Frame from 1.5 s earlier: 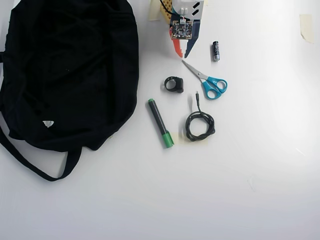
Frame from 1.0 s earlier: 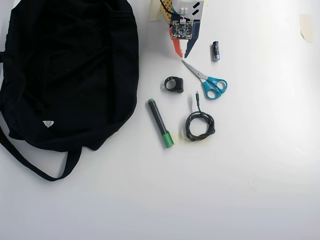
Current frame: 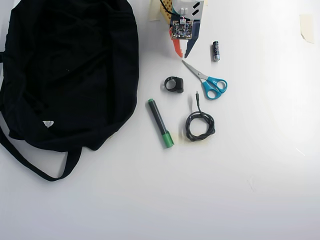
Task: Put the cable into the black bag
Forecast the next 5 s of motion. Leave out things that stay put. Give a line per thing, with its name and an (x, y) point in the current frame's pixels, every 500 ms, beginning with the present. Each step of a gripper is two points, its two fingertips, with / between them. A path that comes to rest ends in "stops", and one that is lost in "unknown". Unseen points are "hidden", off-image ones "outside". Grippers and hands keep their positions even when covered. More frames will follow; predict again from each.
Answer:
gripper: (185, 56)/(185, 57) (185, 56)/(185, 57) (185, 56)/(185, 57) (185, 56)/(185, 57) (186, 63)/(185, 63) (187, 73)/(187, 73) (192, 79)/(192, 79) (195, 101)/(195, 101) (199, 126)/(199, 126) (201, 136)/(201, 136) (201, 136)/(201, 136)

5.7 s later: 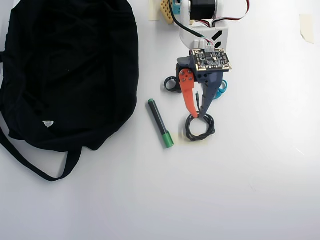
gripper: (199, 120)/(199, 120) (195, 90)/(194, 90) (193, 76)/(193, 76) (196, 76)/(196, 76) (197, 89)/(195, 90) (199, 106)/(189, 111) (199, 114)/(186, 118) (206, 112)/(193, 118) (209, 113)/(197, 119) (208, 118)/(196, 124) (206, 122)/(192, 128)

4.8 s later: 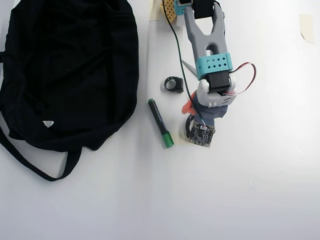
coiled black cable: (200, 123) (200, 123) (200, 123) (201, 123) (203, 123) (206, 124) (208, 123) (210, 121) (212, 119) (212, 115) (211, 109)
gripper: (208, 120)/(195, 126) (201, 123)/(187, 129) (200, 126)/(188, 131) (200, 126)/(187, 131) (199, 126)/(191, 130) (199, 126)/(198, 126) (199, 126)/(198, 126) (200, 127)/(199, 127) (202, 124)/(201, 125) (203, 120)/(202, 121) (200, 115)/(199, 115)

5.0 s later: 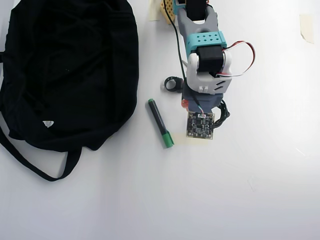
coiled black cable: (211, 109) (204, 90) (197, 72) (175, 64) (135, 56) (95, 48) (80, 45) stops
gripper: (200, 115)/(199, 115) (194, 96)/(193, 97) (186, 78)/(185, 79) (164, 71)/(163, 71) (120, 58)/(119, 58) (70, 42)/(70, 41) (78, 48)/(69, 41) (149, 63)/(134, 62) (179, 55)/(179, 55) (188, 55)/(188, 55) (190, 57)/(190, 57)

